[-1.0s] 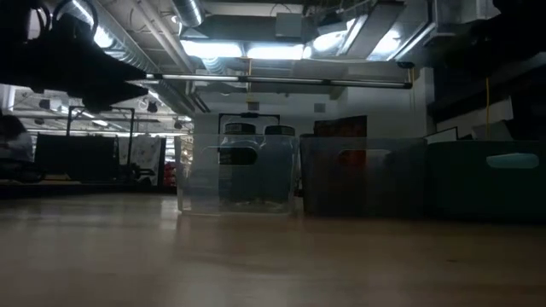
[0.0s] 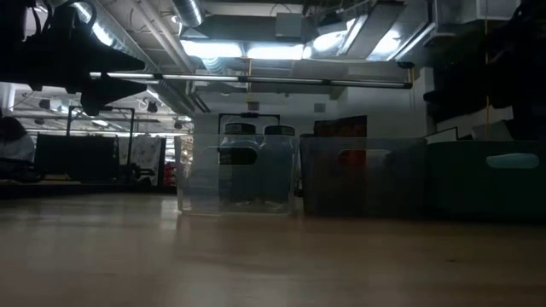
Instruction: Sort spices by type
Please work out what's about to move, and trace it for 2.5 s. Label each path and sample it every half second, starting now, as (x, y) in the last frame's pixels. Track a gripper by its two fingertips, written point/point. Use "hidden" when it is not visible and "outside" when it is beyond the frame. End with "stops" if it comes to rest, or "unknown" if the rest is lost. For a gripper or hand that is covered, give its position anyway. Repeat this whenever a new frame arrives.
robot's right gripper: (442, 93)/(425, 105) (440, 82)/(423, 89) (442, 89)/(422, 98) (442, 91)/(422, 100) (442, 91)/(422, 100) (441, 87)/(422, 96)

